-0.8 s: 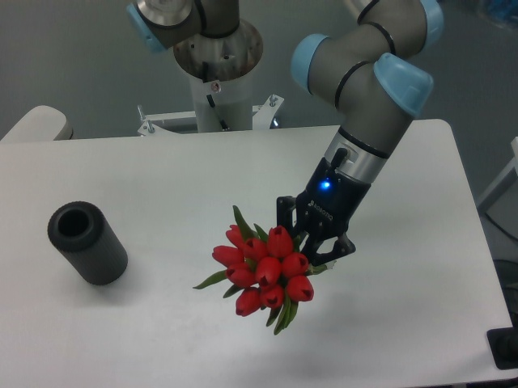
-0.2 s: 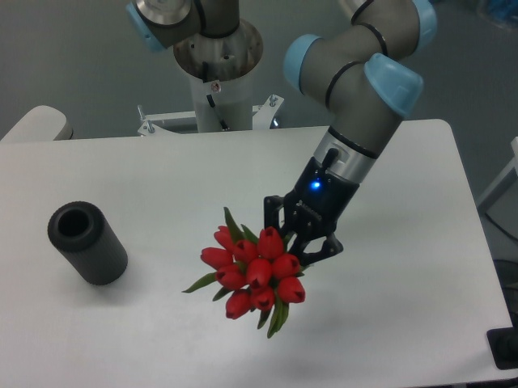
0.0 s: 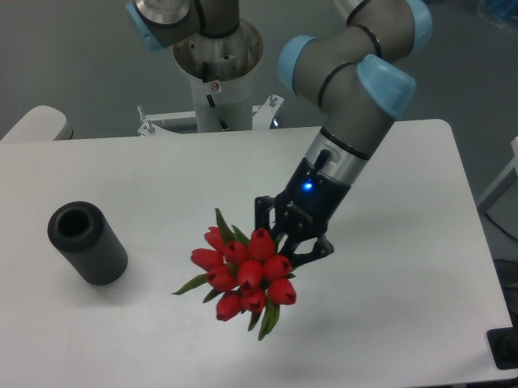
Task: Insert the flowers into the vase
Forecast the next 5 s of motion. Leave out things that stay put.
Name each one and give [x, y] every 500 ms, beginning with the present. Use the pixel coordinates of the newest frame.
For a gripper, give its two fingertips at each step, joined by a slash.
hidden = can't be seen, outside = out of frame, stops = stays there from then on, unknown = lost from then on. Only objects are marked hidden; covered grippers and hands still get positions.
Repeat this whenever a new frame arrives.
red tulip bouquet: [245, 273] [200, 274] [151, 253] [103, 219] [62, 172] [30, 141] [17, 142] [24, 158] [38, 177] [51, 196] [60, 203]
gripper: [267, 273]/[262, 269] [213, 279]/[208, 275] [165, 262]/[160, 257] [117, 240]/[112, 234] [76, 203]/[72, 196] [28, 163]/[26, 156] [13, 169]/[12, 164] [32, 187]/[31, 181] [52, 212]/[50, 206] [64, 224]/[61, 211] [90, 244]/[76, 198]

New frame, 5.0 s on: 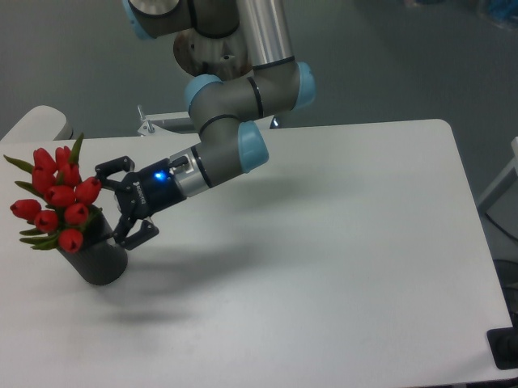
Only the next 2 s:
gripper: [90, 244]/[76, 198] [133, 248]/[113, 204] [192, 252]/[165, 213] [296, 261]/[262, 231] [415, 236]/[372, 213]

